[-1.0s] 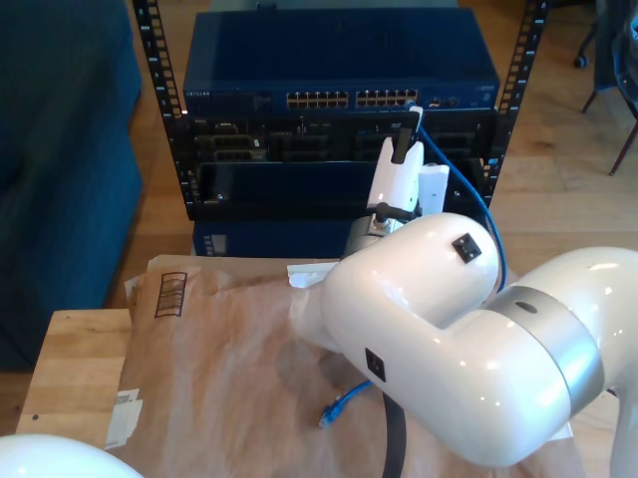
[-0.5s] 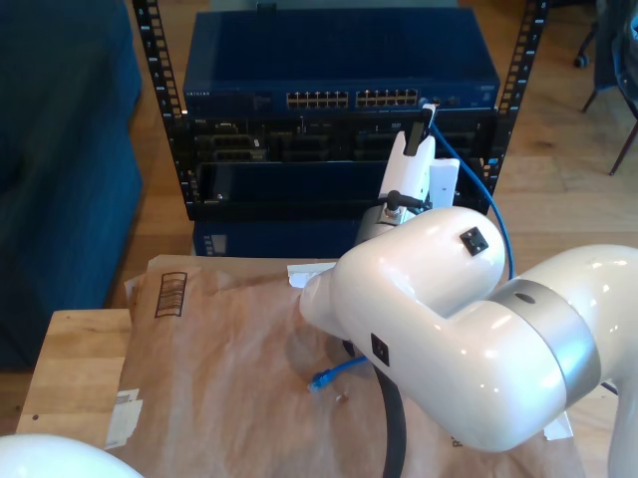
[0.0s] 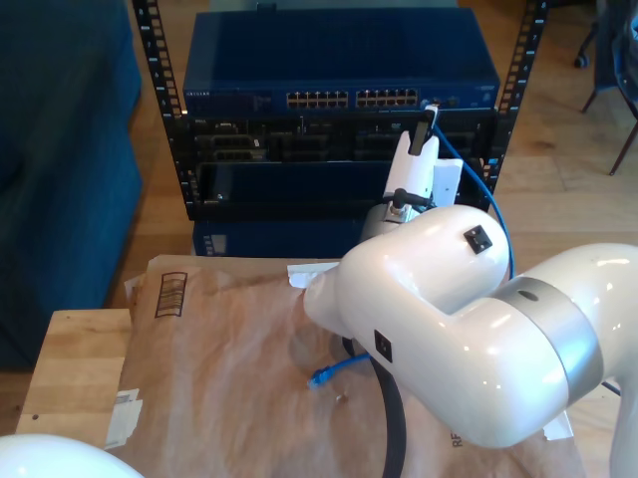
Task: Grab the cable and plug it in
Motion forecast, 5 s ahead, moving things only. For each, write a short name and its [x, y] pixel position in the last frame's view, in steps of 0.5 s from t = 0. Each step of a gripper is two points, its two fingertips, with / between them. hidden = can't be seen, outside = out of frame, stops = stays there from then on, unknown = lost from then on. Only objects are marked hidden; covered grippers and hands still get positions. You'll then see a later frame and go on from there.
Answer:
robot's right gripper: [428, 116]/[427, 121] [419, 113]/[419, 118] [420, 109]/[419, 114] [419, 109]/[418, 114] [417, 111]/[416, 116] [417, 107]/[416, 112] [412, 106]/[411, 111] [415, 106]/[414, 111] [413, 105]/[412, 110] stops

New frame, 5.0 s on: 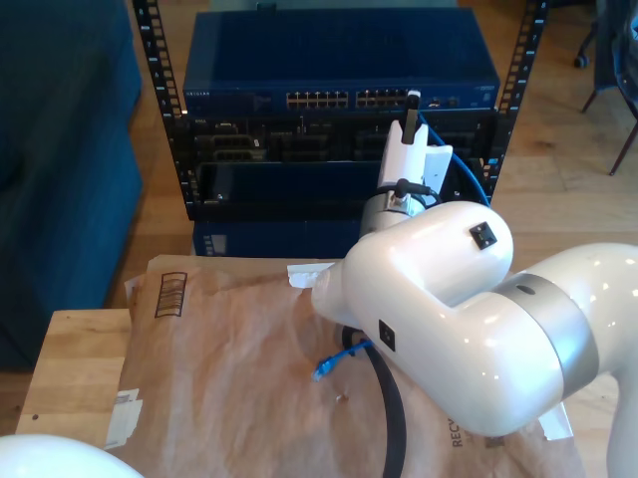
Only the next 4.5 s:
robot's right gripper: [411, 102]/[409, 112] [416, 108]/[416, 114] [414, 107]/[413, 110] [435, 134]/[433, 164] [538, 129]/[546, 191] outside outside outside outside outside

